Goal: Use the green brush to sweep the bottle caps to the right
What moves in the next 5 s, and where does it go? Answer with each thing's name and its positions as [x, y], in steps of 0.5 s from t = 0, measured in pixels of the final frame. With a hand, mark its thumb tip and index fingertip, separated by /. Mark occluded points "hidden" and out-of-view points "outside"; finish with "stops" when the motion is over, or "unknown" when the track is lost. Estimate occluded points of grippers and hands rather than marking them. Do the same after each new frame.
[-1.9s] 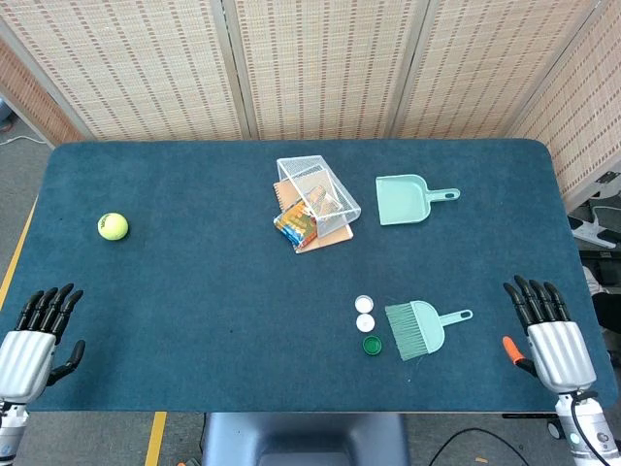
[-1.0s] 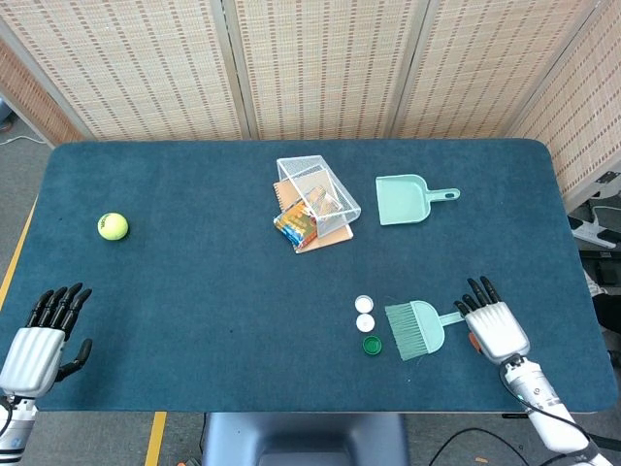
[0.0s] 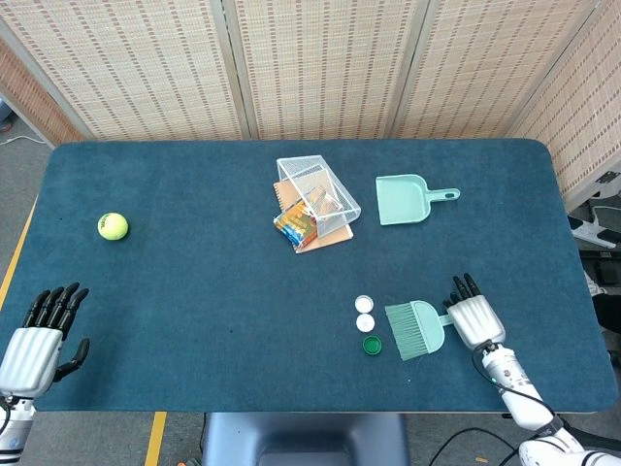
green hand brush: [423, 328] [423, 328] [422, 327] [425, 322] [431, 325] [388, 328] [360, 337] [372, 325] [396, 310] [430, 294] [463, 281]
white bottle cap: [365, 322] [365, 322] [365, 322] [365, 322] [365, 322] hidden hidden hidden hidden [401, 310] [420, 301]
green bottle cap: [372, 345] [372, 345] [372, 345] [372, 345] [372, 345] hidden hidden hidden hidden [389, 335] [389, 335]
left robot hand: [85, 341]/[86, 290] [82, 341]/[82, 289] [81, 341]/[82, 290] [83, 344]/[82, 293] [85, 344]/[86, 293] [86, 346]/[87, 295] [84, 348]/[85, 297] [82, 350]/[83, 299] [76, 341]/[77, 290] [64, 335]/[66, 285] [89, 346]/[92, 296]
right robot hand: [457, 322]/[445, 303] [454, 321]/[442, 305] [453, 320]/[441, 304] [457, 317]/[445, 300] [466, 315]/[453, 297] [417, 309]/[399, 299] [393, 313]/[391, 300] [405, 305]/[401, 291] [428, 289]/[424, 278] [462, 276]/[457, 266] [492, 267]/[488, 258]

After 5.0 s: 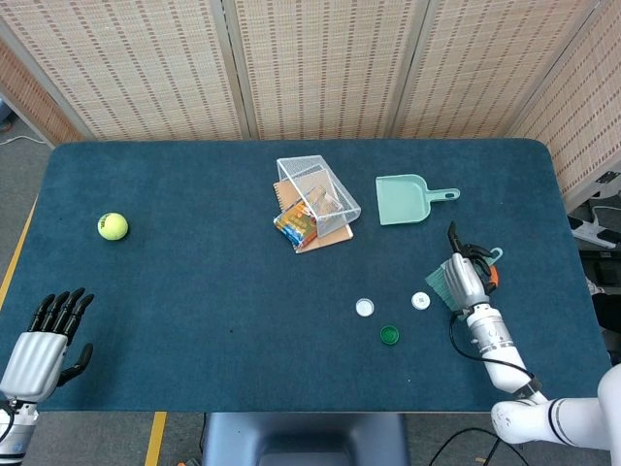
green hand brush: [463, 281] [421, 287] [381, 293] [365, 296] [394, 285] [440, 276] [453, 268] [412, 292] [395, 310] [399, 309] [419, 291]
white bottle cap: [365, 307] [365, 307] [365, 307] hidden hidden hidden [433, 269] hidden hidden [433, 269] hidden
right robot hand: [492, 267]/[488, 258] [451, 271]/[435, 260] [413, 276]/[398, 264] [395, 280]/[395, 270] [422, 272]/[420, 263] [470, 264]/[466, 256] [486, 257]/[488, 246] [441, 276]/[423, 264] [425, 294]/[413, 281] [429, 295]/[425, 284] [448, 277]/[444, 270]

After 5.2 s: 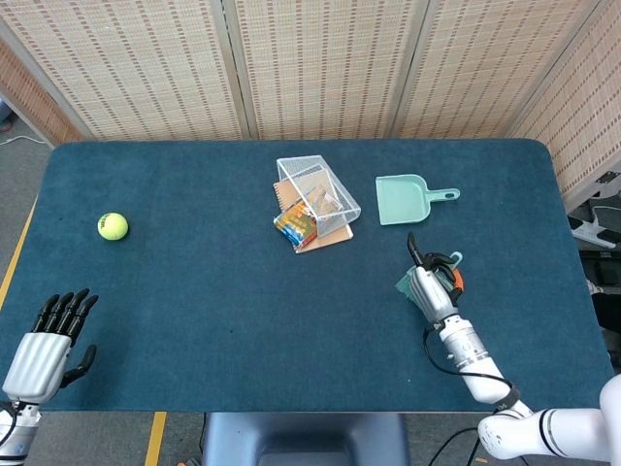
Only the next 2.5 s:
green hand brush: [428, 282] [455, 275] [452, 277] [438, 305] [422, 335] [420, 337]
right robot hand: [457, 270]/[452, 263] [481, 264]/[477, 258] [486, 269]/[483, 256] [475, 294]/[465, 277] [465, 328]/[455, 305] [491, 341]/[485, 294]

